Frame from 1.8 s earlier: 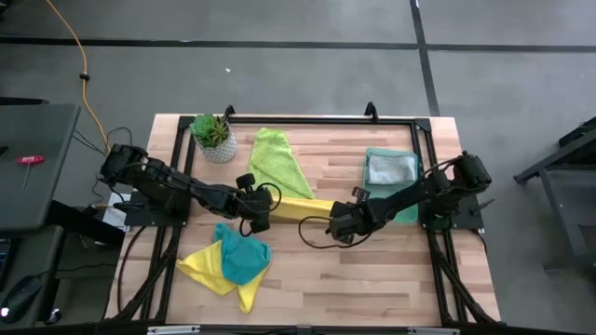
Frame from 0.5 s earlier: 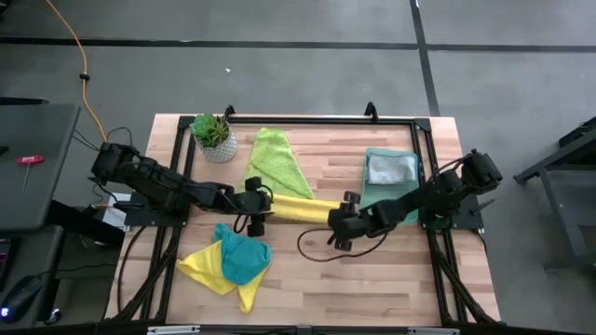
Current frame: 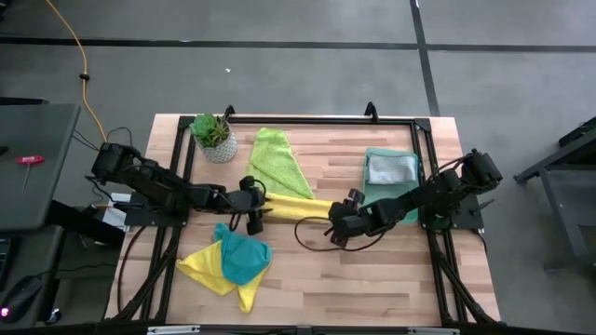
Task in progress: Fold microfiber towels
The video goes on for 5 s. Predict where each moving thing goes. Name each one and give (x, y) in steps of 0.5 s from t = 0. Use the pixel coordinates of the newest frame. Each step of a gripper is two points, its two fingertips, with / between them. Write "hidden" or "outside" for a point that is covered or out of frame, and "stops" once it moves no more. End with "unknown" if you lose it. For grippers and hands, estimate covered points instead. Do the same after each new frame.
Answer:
yellow microfiber towel: (300, 209) (298, 209) (297, 214) (296, 219) (294, 224) stops
robot's left gripper: (270, 202)/(272, 210) (273, 208)/(273, 208) (267, 225)/(267, 225) (264, 223)/(264, 223) (264, 224)/(264, 224) (264, 224)/(264, 224) (275, 227)/(275, 227) (275, 220)/(275, 220) (281, 222)/(281, 222) stops
robot's right gripper: (330, 218)/(335, 208) (327, 216)/(332, 207) (329, 227)/(335, 218) (340, 231)/(348, 226) (329, 234)/(338, 231) (328, 230)/(334, 228) (342, 228)/(342, 228) (356, 228)/(356, 228) (336, 228)/(336, 228) (316, 225)/(316, 225) (302, 227)/(302, 227)

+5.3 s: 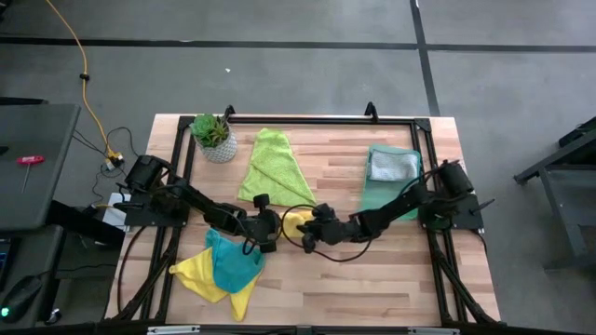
yellow microfiber towel: (297, 223) (297, 224) (297, 224) (300, 225) (301, 225) (300, 223) (298, 222) (296, 221) (295, 221) (319, 204) (353, 183)
robot's left gripper: (281, 222)/(281, 222) (282, 222)/(282, 222) (276, 217)/(276, 217) (286, 218)/(286, 218) (295, 225)/(295, 225) (288, 219)/(288, 219) (269, 211)/(269, 211) (267, 213)/(267, 213) (273, 215)/(273, 215) (270, 209)/(270, 209) (270, 208)/(270, 208)
robot's right gripper: (297, 227)/(297, 227) (291, 226)/(293, 224) (293, 224)/(298, 216) (310, 227)/(314, 219) (312, 225)/(312, 225) (315, 225)/(315, 225) (322, 231)/(327, 225) (309, 228)/(320, 220) (307, 228)/(318, 222) (321, 218)/(321, 218) (365, 183)/(365, 183)

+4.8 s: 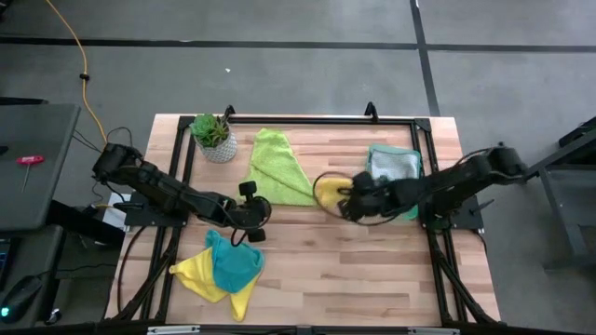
yellow microfiber towel: (336, 193) (368, 177) (381, 177) (388, 181) (390, 185) (393, 188) stops
robot's left gripper: (270, 208)/(270, 208) (270, 208)/(270, 208) (270, 208)/(270, 208) (270, 208)/(270, 208) (270, 208)/(270, 208) (270, 208)/(270, 208) (270, 208)/(270, 208) (270, 209)/(270, 209) (266, 212)/(266, 212) (256, 224)/(256, 224) (254, 228)/(254, 228)
robot's right gripper: (350, 191)/(350, 191) (377, 176)/(377, 176) (400, 175)/(400, 175) (405, 183)/(405, 183) (405, 191)/(405, 191) (405, 189)/(407, 188) (400, 176)/(409, 173) (393, 187)/(394, 186) (354, 179)/(354, 179) (308, 219)/(308, 219) (302, 219)/(302, 219)

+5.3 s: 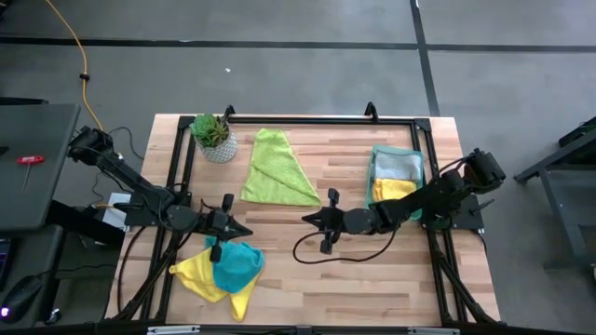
yellow microfiber towel: (216, 279) (216, 279) (216, 279) (216, 279) (216, 279) (216, 279) (216, 279) (225, 278) (241, 274) (256, 270) (263, 269)
teal microfiber towel: (235, 262) (235, 262) (235, 262) (235, 262) (235, 262) (235, 262) (235, 262) (237, 258) (261, 238) (286, 219) (291, 224)
robot's left gripper: (253, 234)/(253, 234) (258, 247)/(257, 252) (238, 285)/(233, 296) (228, 275)/(225, 285) (230, 279)/(227, 290) (231, 287)/(227, 298) (231, 289)/(229, 294) (239, 279)/(239, 279) (282, 217)/(281, 217) (288, 195)/(288, 195) (275, 226)/(275, 226)
robot's right gripper: (302, 219)/(302, 219) (302, 221)/(302, 221) (303, 221)/(303, 221) (303, 221)/(303, 221) (303, 221)/(303, 221) (304, 221)/(304, 221) (304, 221)/(304, 221) (304, 221)/(304, 221) (311, 223)/(311, 223) (315, 221)/(315, 221) (317, 213)/(317, 213)

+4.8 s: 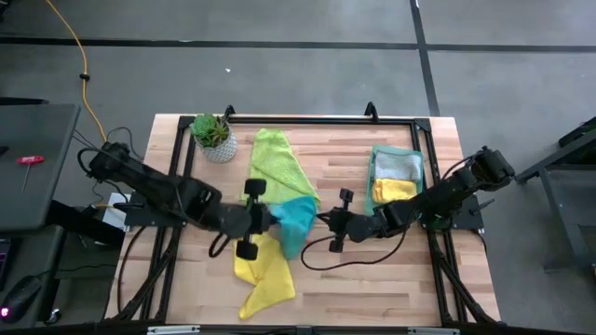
teal microfiber towel: (292, 222) (290, 227) (290, 227) (290, 227) (297, 224) (315, 144) (341, 168) (336, 175) (330, 182) (326, 187) (326, 187)
robot's left gripper: (280, 219)/(280, 219) (275, 242)/(275, 242) (277, 239)/(277, 239) (281, 237)/(281, 237) (307, 203)/(307, 204) (327, 118)/(328, 118) (345, 146)/(345, 146) (332, 145)/(333, 150) (286, 174)/(287, 185) (247, 271)/(243, 281) (244, 314)/(239, 322)

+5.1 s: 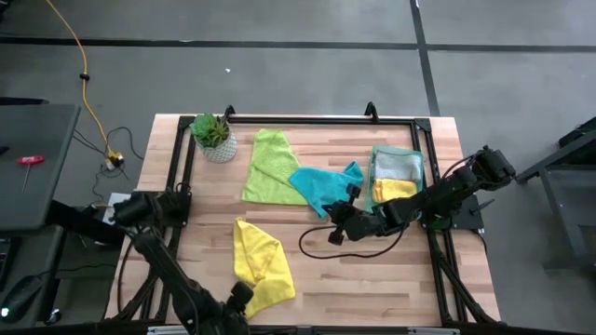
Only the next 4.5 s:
yellow microfiber towel: (263, 269) (263, 269) (263, 269) (262, 261) (263, 249) (278, 249) (281, 248) stops
robot's left gripper: (245, 315)/(239, 323) (244, 312)/(238, 320) (243, 306)/(241, 309) (264, 250)/(264, 250) (293, 202)/(293, 202) (319, 218)/(318, 219) (325, 206)/(322, 214) (296, 204)/(293, 218) (283, 234)/(281, 246) (280, 232)/(281, 243)
robot's right gripper: (322, 206)/(322, 206) (322, 206)/(322, 206) (322, 206)/(322, 206) (321, 210)/(321, 210) (319, 222)/(319, 222) (329, 229)/(329, 229) (337, 227)/(337, 227) (336, 225)/(336, 225) stops

